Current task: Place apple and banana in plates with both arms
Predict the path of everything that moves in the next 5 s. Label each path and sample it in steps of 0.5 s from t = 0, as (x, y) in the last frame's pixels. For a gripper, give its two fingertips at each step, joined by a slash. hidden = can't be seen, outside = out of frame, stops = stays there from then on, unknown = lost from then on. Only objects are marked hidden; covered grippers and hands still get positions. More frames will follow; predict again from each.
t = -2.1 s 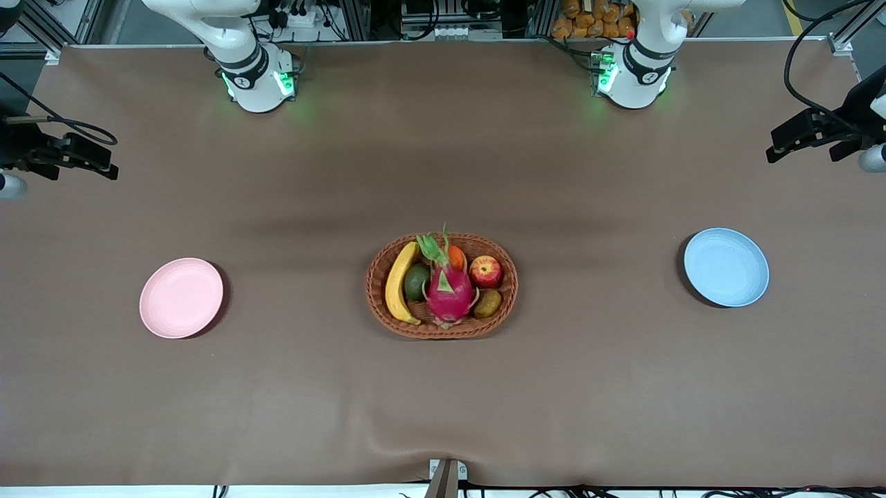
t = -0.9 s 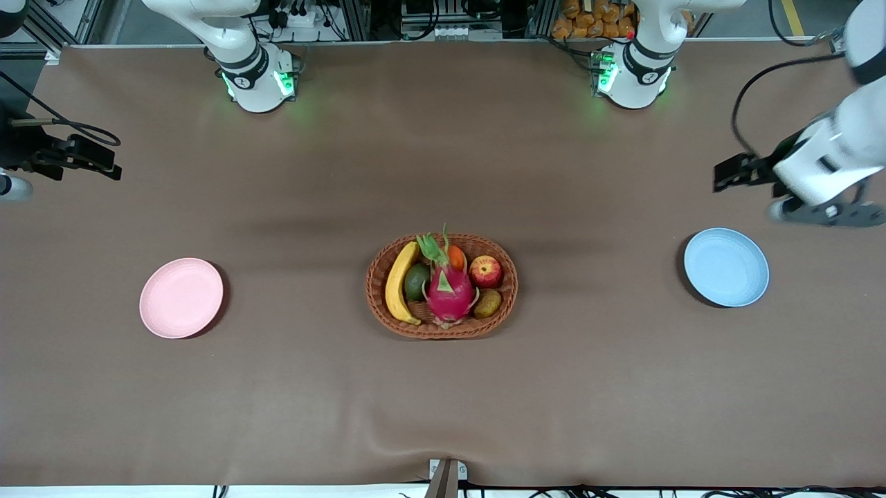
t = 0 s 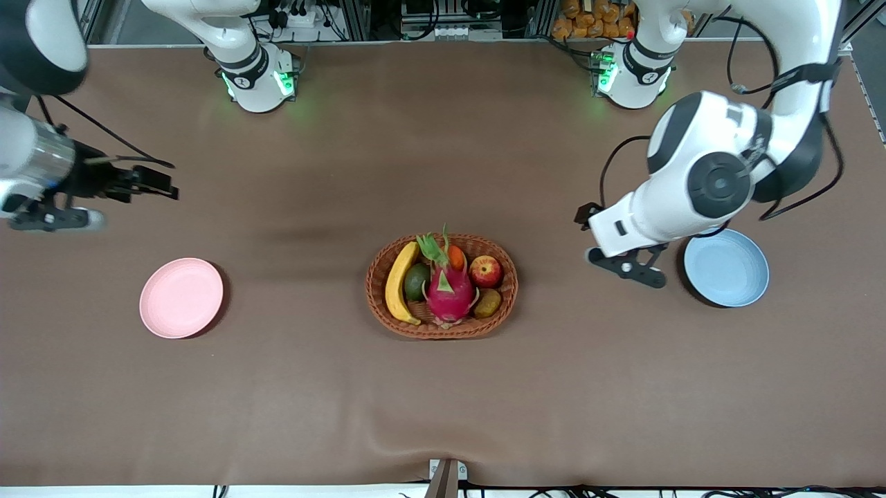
robot's left gripper: (585, 227)/(628, 243) (535, 243)/(573, 262) (501, 257)/(535, 277) (477, 258)/(509, 280) (472, 260)/(504, 281) (469, 262)/(499, 283) (470, 263)/(499, 284) (473, 267)/(496, 283) (484, 247)/(511, 264) (543, 251)/(575, 263) (627, 245)/(659, 257)
robot's right gripper: (131, 198)/(176, 195) (214, 231)/(255, 229) (238, 234)/(277, 235) (252, 231)/(288, 237) (237, 237)/(271, 245) (235, 238)/(269, 246) (235, 238)/(269, 246) (235, 238)/(269, 246) (242, 242)/(276, 249) (302, 248)/(337, 258) (369, 249)/(402, 258)

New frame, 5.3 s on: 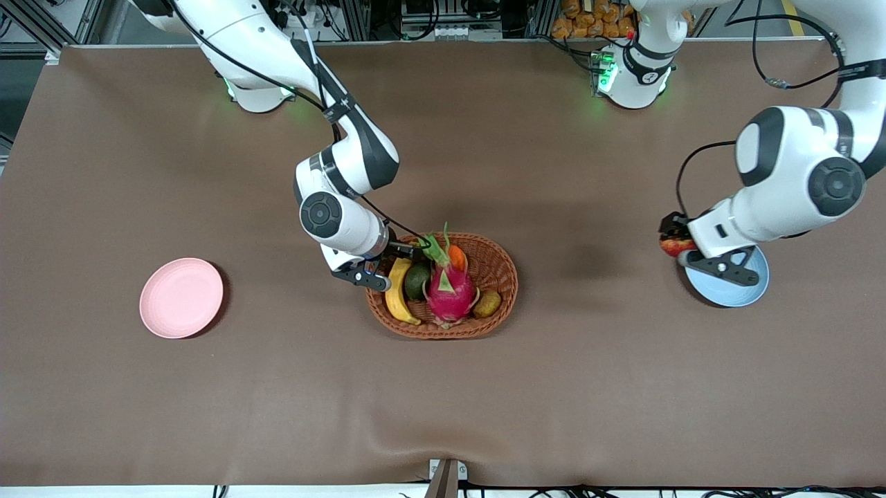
red apple: (677, 242) (695, 248) (713, 254) (728, 259) stops
yellow banana: (399, 284) (399, 284) (399, 284) (399, 284) (399, 284) (399, 284) (399, 284) (400, 285) (369, 288) (274, 308) (187, 299)
robot's left gripper: (665, 237)/(696, 248) (732, 236)/(761, 247) (723, 252)/(750, 264) (719, 254)/(746, 267) (716, 256)/(744, 270) (725, 253)/(760, 271) (756, 263)/(796, 284) (752, 265)/(792, 288) (747, 256)/(794, 282) (754, 255)/(809, 280) (766, 184)/(820, 189)
robot's right gripper: (385, 247)/(413, 255) (391, 246)/(417, 255) (392, 248)/(417, 257) (390, 252)/(416, 261) (392, 253)/(413, 260) (393, 252)/(413, 259) (394, 256)/(412, 263) (396, 260)/(410, 265) (363, 259)/(378, 265) (269, 277)/(284, 285) (181, 273)/(196, 277)

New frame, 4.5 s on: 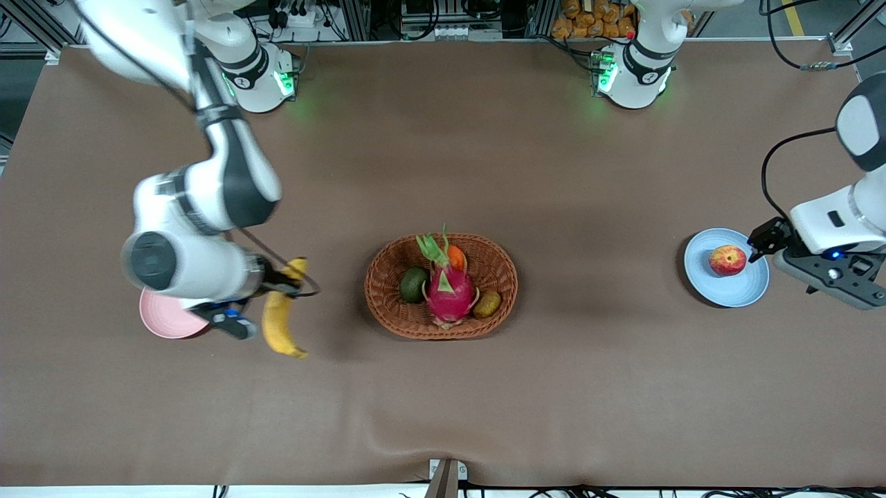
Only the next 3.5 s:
yellow banana: (282, 308) (195, 300) (176, 296) (172, 287) (160, 288) stops
robot's left gripper: (754, 258)/(808, 285) (764, 189)/(818, 195) (785, 163)/(842, 164) (765, 162)/(822, 162) stops
robot's right gripper: (279, 277)/(295, 284) (187, 274)/(201, 278) (164, 271)/(180, 274) (159, 263)/(174, 265) (148, 255)/(186, 260) (132, 237)/(176, 239) (78, 197)/(129, 199) (46, 170)/(102, 172)

